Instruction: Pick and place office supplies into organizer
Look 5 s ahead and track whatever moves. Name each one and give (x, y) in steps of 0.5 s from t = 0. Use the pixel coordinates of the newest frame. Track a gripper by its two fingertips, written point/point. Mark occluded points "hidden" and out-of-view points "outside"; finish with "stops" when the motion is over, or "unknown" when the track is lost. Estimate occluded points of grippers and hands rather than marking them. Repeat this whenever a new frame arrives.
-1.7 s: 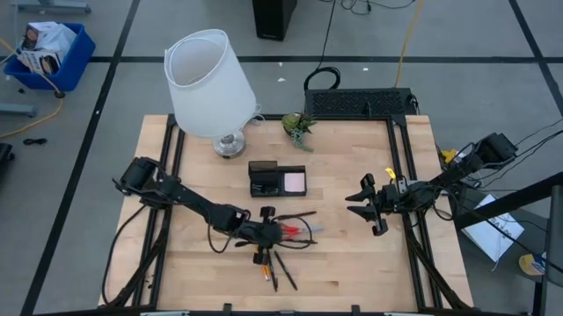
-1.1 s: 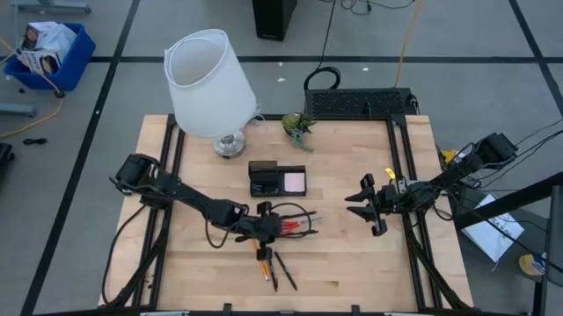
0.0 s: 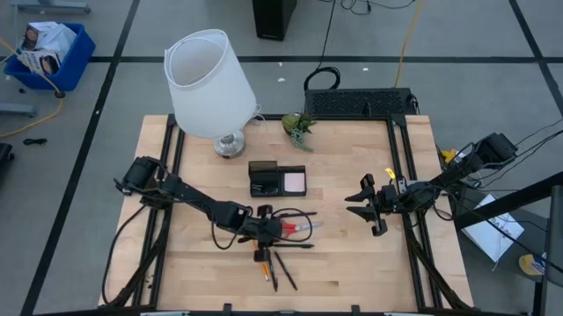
red-handled scissors: (296, 227) (296, 227) (295, 224) (293, 219) (291, 214) (272, 203) (258, 181) (261, 171) (256, 174) stops
robot's left gripper: (280, 235)/(279, 241) (279, 233)/(279, 240) (280, 234)/(280, 235) (283, 233)/(283, 234) (283, 230)/(283, 231) (268, 216)/(269, 217) (252, 196)/(253, 197) (259, 183)/(260, 183) (260, 176)/(262, 176) (260, 182)/(262, 183) (260, 180)/(261, 181)

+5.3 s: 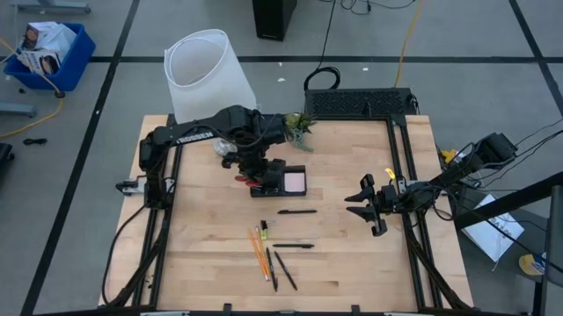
red-handled scissors: (252, 178) (254, 179) (251, 172) hidden hidden (251, 166) stops
robot's left gripper: (257, 182)/(259, 183) (261, 176)/(263, 176) (263, 173)/(267, 174) (272, 182)/(274, 184) (289, 217)/(290, 221) (295, 239)/(295, 243) (299, 238)/(297, 251) (312, 242)/(310, 254) (312, 240)/(312, 252) (311, 242)/(312, 246) (313, 236)/(313, 239)

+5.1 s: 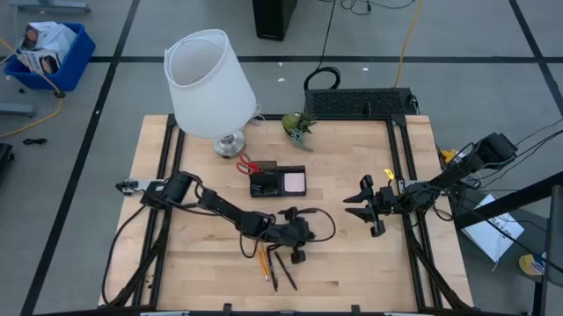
black pen: (296, 239) (302, 229) (289, 196) (281, 170) (282, 159) (282, 160) (274, 163) (267, 166) stops
robot's left gripper: (314, 234)/(315, 237) (313, 226)/(313, 228) (291, 194)/(292, 197) (284, 162)/(285, 164) (289, 156)/(289, 158) (289, 155)/(289, 157) (289, 154)/(289, 158) (290, 164)/(290, 169) (292, 208)/(291, 214) (276, 220)/(280, 231) (264, 223)/(271, 233)

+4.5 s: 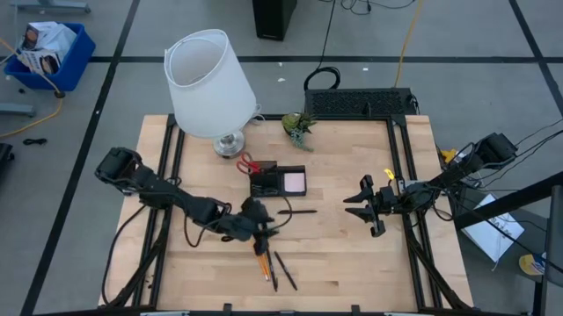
robot's left gripper: (276, 220)/(280, 231) (264, 223)/(271, 233) (259, 220)/(264, 229) (260, 219)/(265, 228) (262, 220)/(267, 230) (262, 222)/(267, 232) (264, 224)/(269, 233) (266, 226)/(267, 227) (270, 216)/(272, 219) (269, 188)/(272, 190) (265, 182)/(269, 184)

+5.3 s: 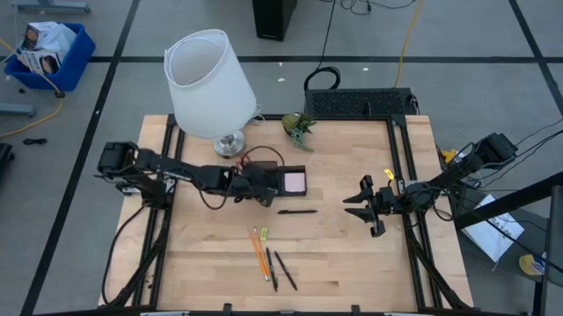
robot's left gripper: (264, 188)/(270, 191) (265, 196)/(271, 201) (257, 207)/(261, 213) (252, 209)/(260, 213) (253, 207)/(267, 211) (251, 203)/(263, 206) (258, 213)/(261, 214) (262, 215)/(264, 216) (265, 209)/(267, 211) (266, 210)/(269, 214) (268, 204)/(265, 221)

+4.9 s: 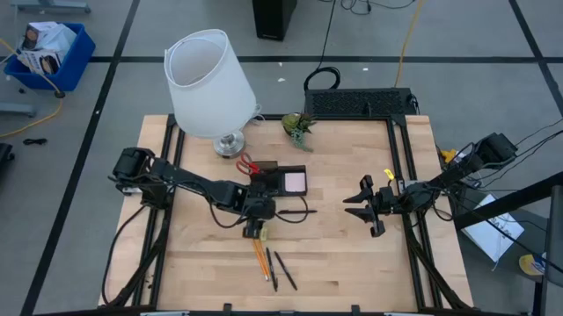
robot's left gripper: (267, 206)/(265, 221) (274, 207)/(265, 224) (274, 207)/(265, 223) (274, 207)/(266, 222) (273, 210)/(267, 220) (274, 210)/(270, 219) (276, 205)/(273, 214) (275, 189)/(274, 198) (271, 182)/(272, 191) (274, 190)/(274, 204) (270, 219)/(272, 233)

